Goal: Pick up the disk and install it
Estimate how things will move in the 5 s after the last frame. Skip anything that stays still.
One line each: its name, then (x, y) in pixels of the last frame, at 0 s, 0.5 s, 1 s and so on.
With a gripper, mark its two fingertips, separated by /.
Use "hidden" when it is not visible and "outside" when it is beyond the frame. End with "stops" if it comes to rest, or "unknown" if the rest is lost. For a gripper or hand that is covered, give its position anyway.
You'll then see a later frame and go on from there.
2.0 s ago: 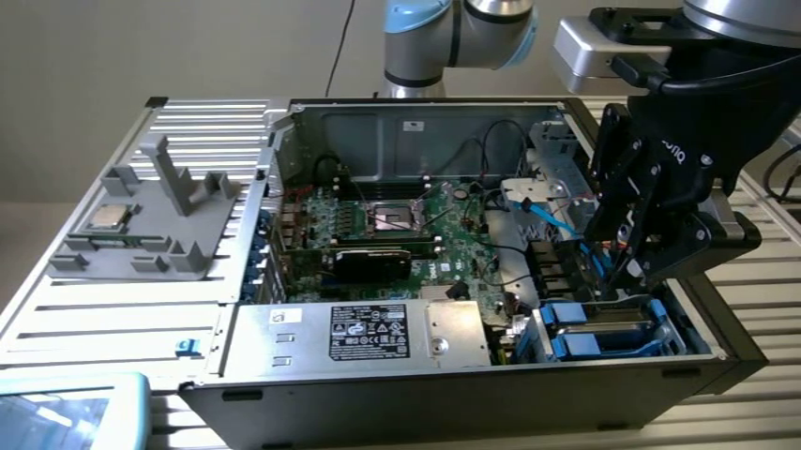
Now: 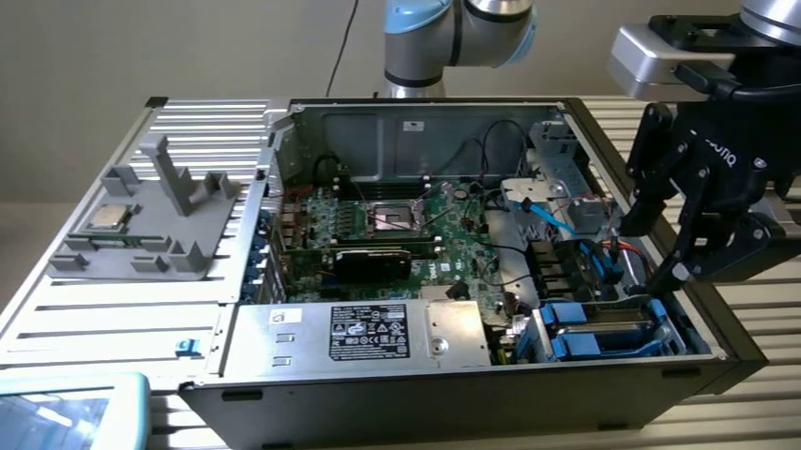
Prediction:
gripper: (633, 233)/(663, 282) (642, 233)/(671, 281) (650, 231)/(680, 277) (649, 232)/(677, 277) (649, 231)/(676, 277) (648, 230)/(675, 276) (640, 217)/(665, 260) (635, 220)/(658, 262) (628, 223)/(648, 264) (619, 223)/(638, 264) (612, 227)/(629, 268)

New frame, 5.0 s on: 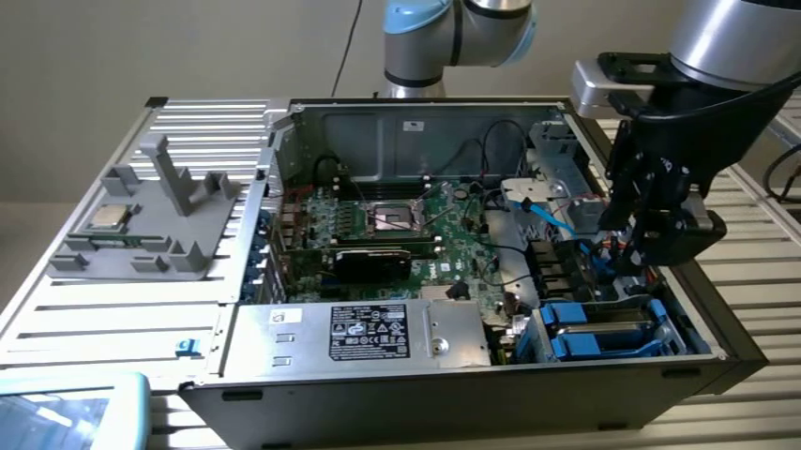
gripper: (612, 227)/(629, 268) (611, 230)/(625, 270) (611, 233)/(622, 272) (608, 232)/(618, 272) (606, 233)/(614, 272) (608, 233)/(614, 272) (608, 233)/(612, 271) (606, 234)/(609, 272) (606, 234)/(609, 271) (606, 240)/(607, 267) (606, 243)/(607, 263)

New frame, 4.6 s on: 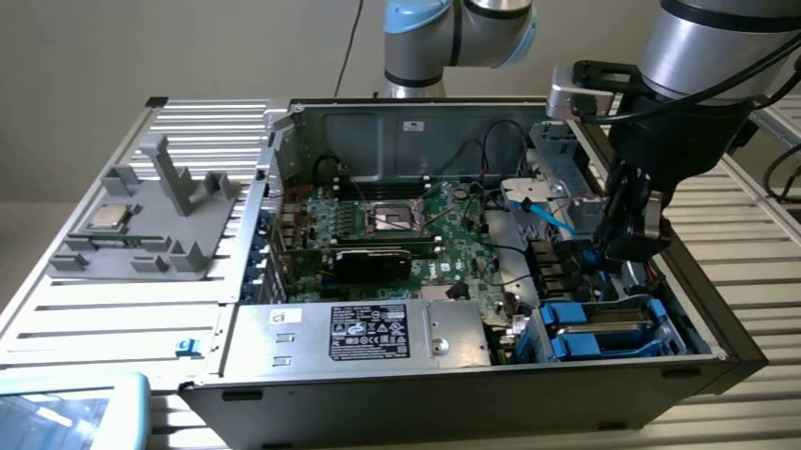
multicolored power cable: (630, 262) (630, 261) (629, 262) (626, 266) (624, 270) stops
gripper: (606, 240)/(607, 267) (605, 242)/(607, 262) (608, 239)/(609, 259) (602, 242)/(603, 262) (598, 245)/(598, 265) (596, 249)/(595, 268) stops

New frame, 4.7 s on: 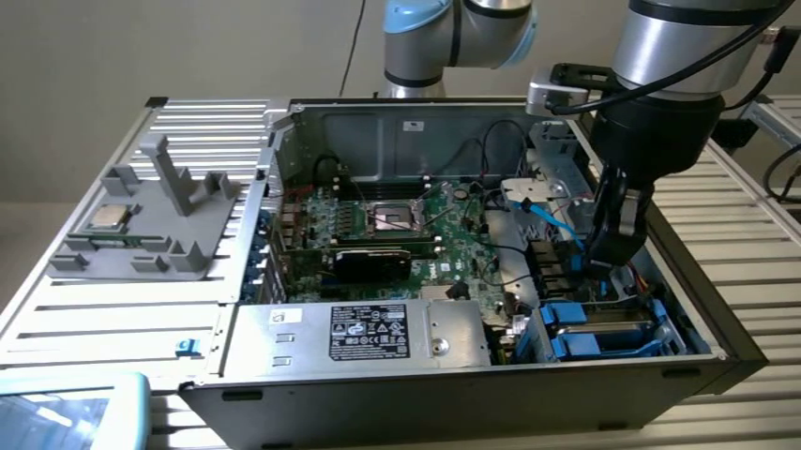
multicolored power cable: (621, 276) (623, 274) (625, 272) (628, 269) (630, 267) stops
gripper: (596, 253)/(595, 272) (596, 253)/(595, 272) (597, 251)/(595, 274) (600, 242)/(598, 275) (610, 227)/(609, 260) (621, 215)/(621, 248) (630, 204)/(630, 237) (630, 204)/(631, 237) (630, 204)/(631, 237) (630, 204)/(631, 237) (633, 208)/(634, 243)

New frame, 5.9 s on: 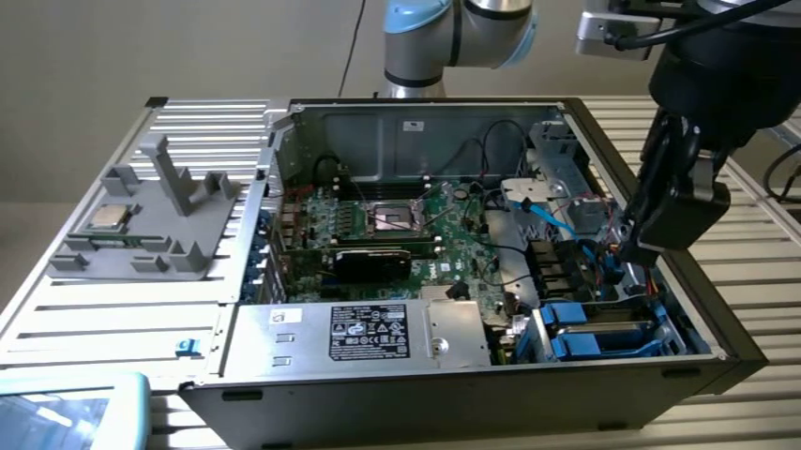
gripper: (638, 218)/(639, 256) (634, 218)/(634, 258) (634, 220)/(636, 260) (636, 224)/(640, 265) (641, 233)/(646, 276) (646, 241)/(651, 286) (646, 242)/(652, 288) (644, 241)/(655, 288) stops

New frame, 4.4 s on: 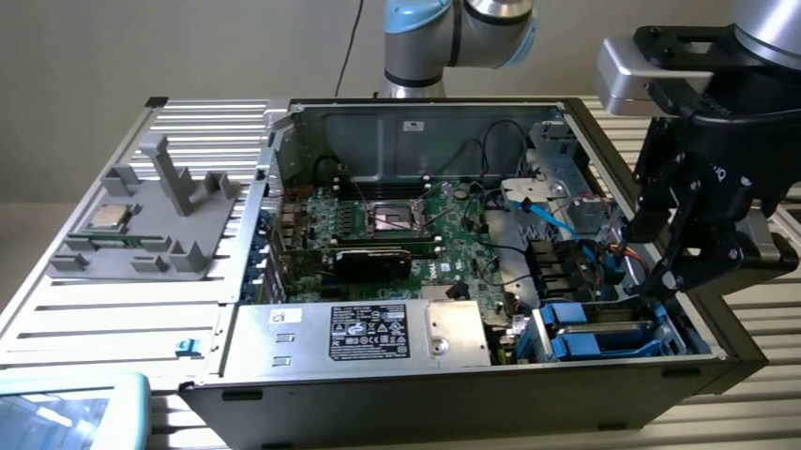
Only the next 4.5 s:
gripper: (639, 240)/(658, 288) (638, 239)/(660, 287) (640, 238)/(663, 286) (639, 238)/(666, 286) (637, 240)/(666, 288) (642, 244)/(670, 292) (643, 246)/(670, 296) (643, 253)/(669, 304) (644, 262)/(665, 305) (646, 267)/(666, 309)

